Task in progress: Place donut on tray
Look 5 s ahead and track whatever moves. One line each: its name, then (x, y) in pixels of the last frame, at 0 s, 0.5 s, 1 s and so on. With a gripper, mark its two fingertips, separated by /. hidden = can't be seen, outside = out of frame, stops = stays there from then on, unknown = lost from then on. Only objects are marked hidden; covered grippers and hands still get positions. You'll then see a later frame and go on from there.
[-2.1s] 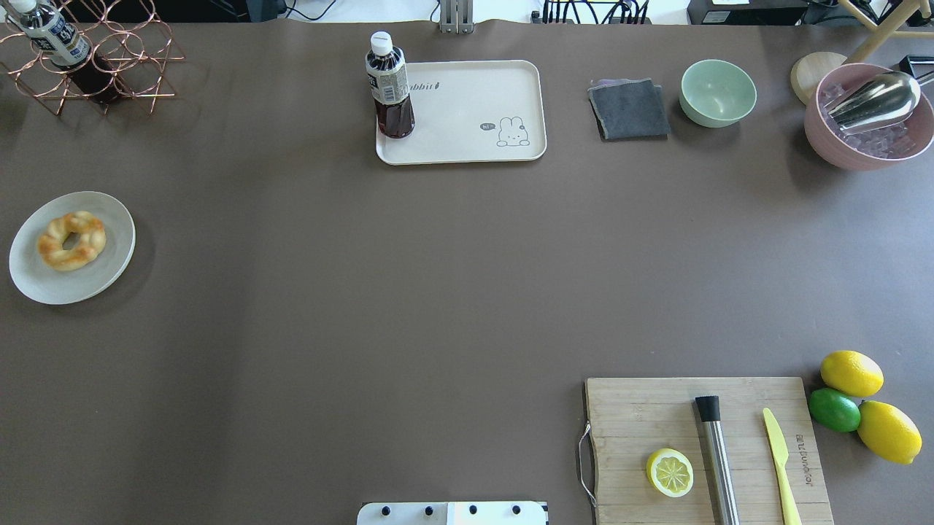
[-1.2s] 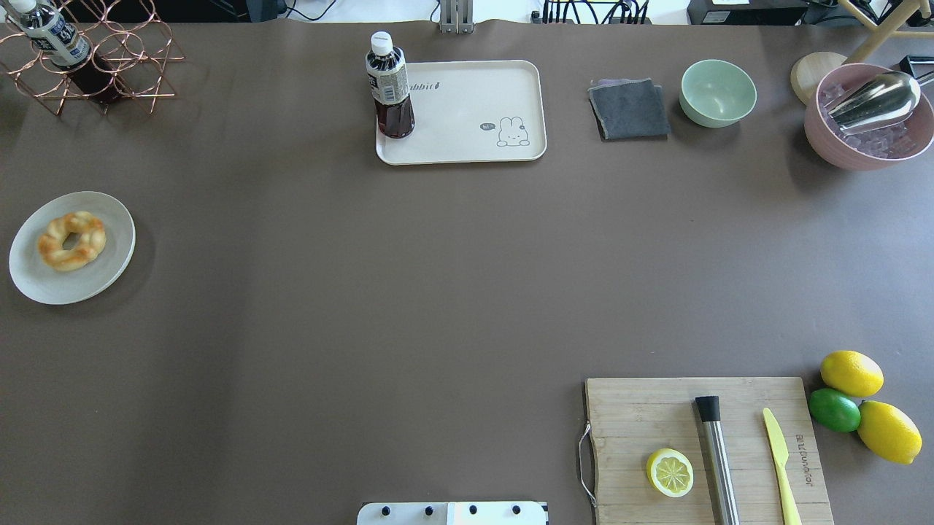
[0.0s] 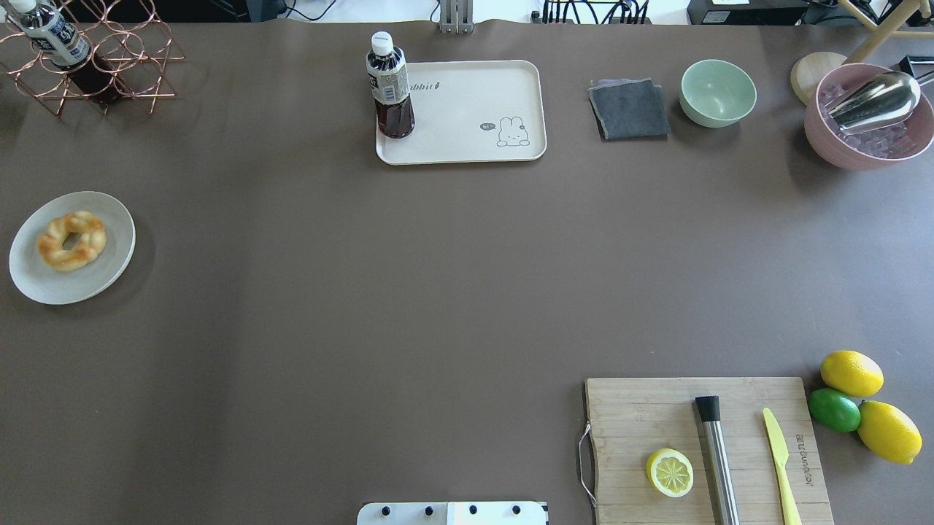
white round plate: (72, 248) (72, 248) (72, 248) (72, 248) (72, 248) (72, 248) (72, 248) (71, 248) (67, 254) (147, 234) (229, 214)
golden twisted donut: (72, 241) (72, 241) (72, 241) (72, 241) (72, 241) (72, 241) (72, 241) (71, 241) (69, 245) (145, 226) (224, 207)
robot's left gripper: outside outside outside outside outside outside/(11, 245) outside/(27, 250) outside/(33, 253) (21, 249)/(25, 250) (50, 236)/(52, 236) (130, 218)/(131, 218)
robot's right gripper: outside outside outside outside (926, 211)/outside (905, 222)/outside (899, 229)/outside (892, 231)/outside (892, 231)/outside (872, 214)/(918, 206) (751, 188)/(800, 193)

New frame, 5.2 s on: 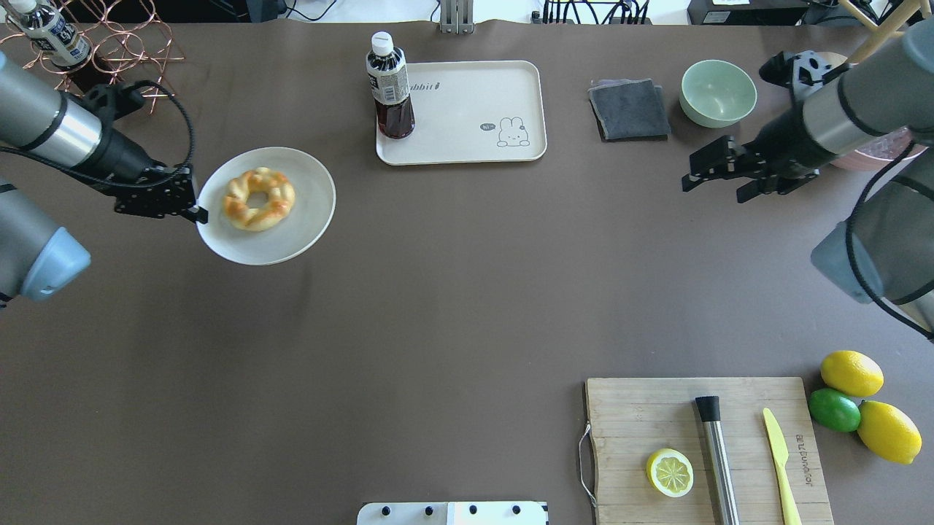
white round plate: (266, 206) (365, 210) (406, 219) (422, 233) (434, 248) (439, 261) (439, 262) (437, 251) (467, 237) (490, 194) (490, 141)
golden twisted donut: (258, 198) (353, 204) (391, 212) (406, 225) (418, 241) (423, 252) (423, 254) (421, 235) (453, 222) (482, 180) (488, 128)
robot's left gripper: (198, 220)/(199, 219) (309, 234)/(311, 233) (344, 245)/(346, 244) (358, 257)/(360, 256) (368, 271)/(369, 270) (372, 286)/(374, 285) (375, 286)/(377, 285) (371, 285)/(386, 278) (332, 270)/(382, 244) (318, 253)/(370, 223) (304, 258)/(356, 228)
robot's right gripper: (691, 187)/(741, 197) (570, 210)/(623, 221) (509, 251)/(562, 257) (484, 268)/(535, 272) (489, 258)/(534, 263) (482, 248)/(516, 254) (494, 251)/(497, 252) (492, 249)/(495, 250) (521, 235)/(524, 235) (549, 215)/(552, 216) (531, 154)/(532, 156)

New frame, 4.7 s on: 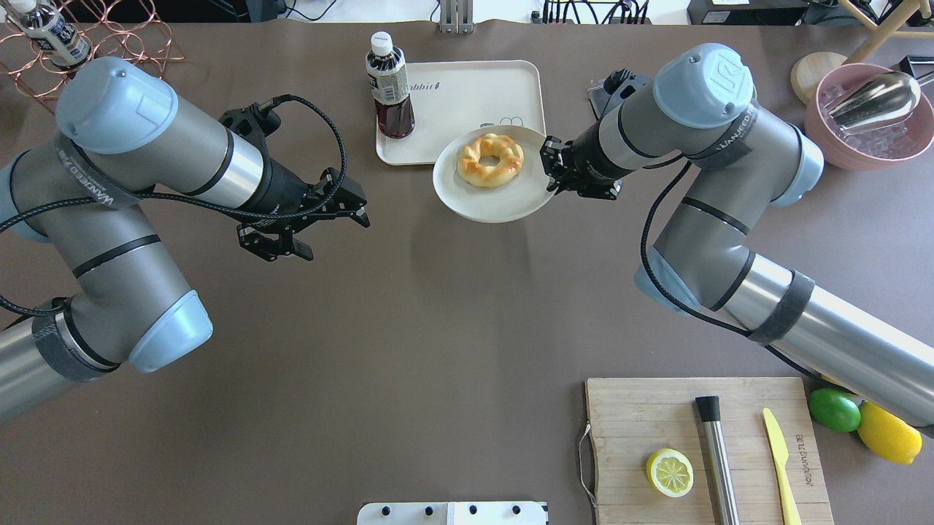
white round plate: (496, 174) (486, 122) (482, 90) (481, 93) stops
golden twisted donut: (490, 159) (487, 109) (486, 79) (486, 82) stops
robot's left gripper: (314, 253)/(365, 224) (300, 260)/(351, 230) (295, 264)/(347, 234) (295, 266)/(347, 236) (289, 259)/(341, 228) (228, 217)/(286, 198) (53, 153)/(121, 162) outside outside outside outside
robot's right gripper: (549, 192)/(551, 193) (519, 137)/(521, 139) (510, 128)/(512, 130) (504, 123)/(509, 133) (486, 96)/(520, 133) (584, 101)/(632, 123) (737, 145)/(790, 151) (894, 174)/outside outside outside outside

